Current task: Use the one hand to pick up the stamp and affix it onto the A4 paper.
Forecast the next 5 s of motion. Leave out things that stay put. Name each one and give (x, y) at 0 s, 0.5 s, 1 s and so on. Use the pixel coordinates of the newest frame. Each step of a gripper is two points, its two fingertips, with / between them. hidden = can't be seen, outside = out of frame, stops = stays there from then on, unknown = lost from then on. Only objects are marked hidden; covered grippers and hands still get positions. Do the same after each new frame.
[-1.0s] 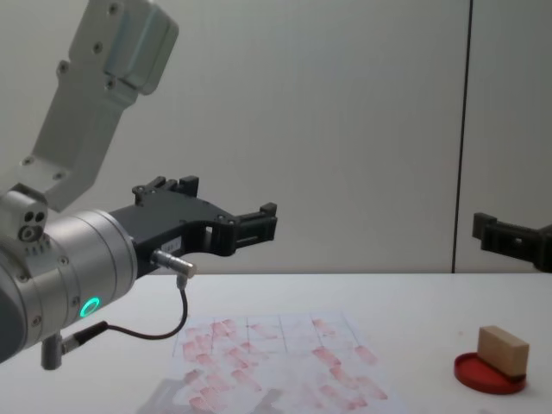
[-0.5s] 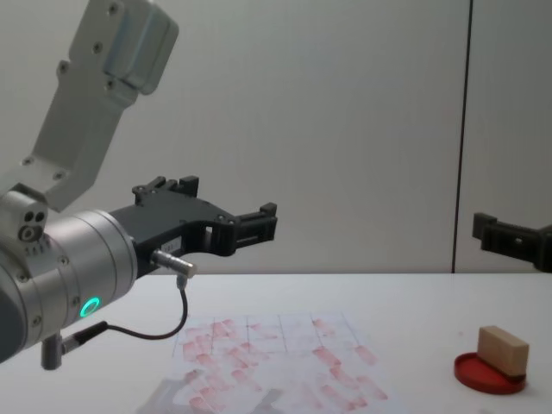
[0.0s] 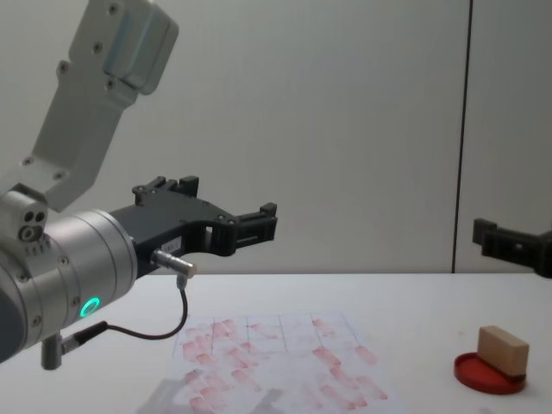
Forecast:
wooden stamp: (503, 353) (503, 353) (503, 353) (503, 353) (503, 353) (503, 353) (501, 353) (495, 343) (443, 296) (410, 321) (381, 364)
right gripper: (479, 230)/(550, 218) (475, 265)/(549, 251) (474, 294)/(544, 280) (474, 313)/(541, 301) (473, 324)/(533, 313) (472, 335)/(525, 326) (480, 337)/(507, 332) (479, 328)/(499, 324) (428, 281)/(448, 277) (393, 305)/(413, 299) (362, 346)/(382, 339)

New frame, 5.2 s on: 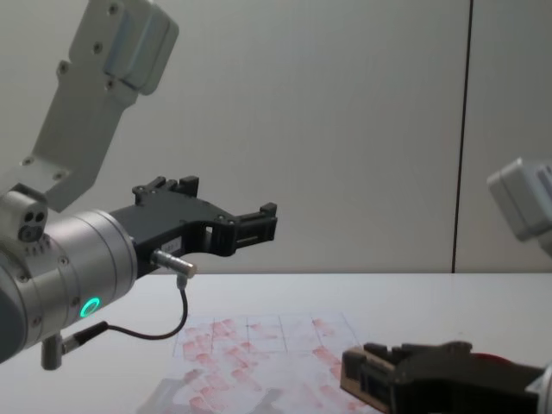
wooden stamp: (370, 381) (373, 405) (372, 412) (368, 412) (387, 343) (435, 320) (489, 312) (503, 318) (492, 332) (486, 342) (480, 351)
right gripper: (349, 363)/(370, 355) (351, 391)/(372, 382) (351, 404)/(372, 393) (346, 409)/(368, 397) (366, 331)/(388, 323) (417, 305)/(438, 299) (473, 297)/(494, 292) (488, 302)/(508, 298) (476, 317)/(496, 313) (464, 321)/(496, 314) (451, 324)/(495, 314)

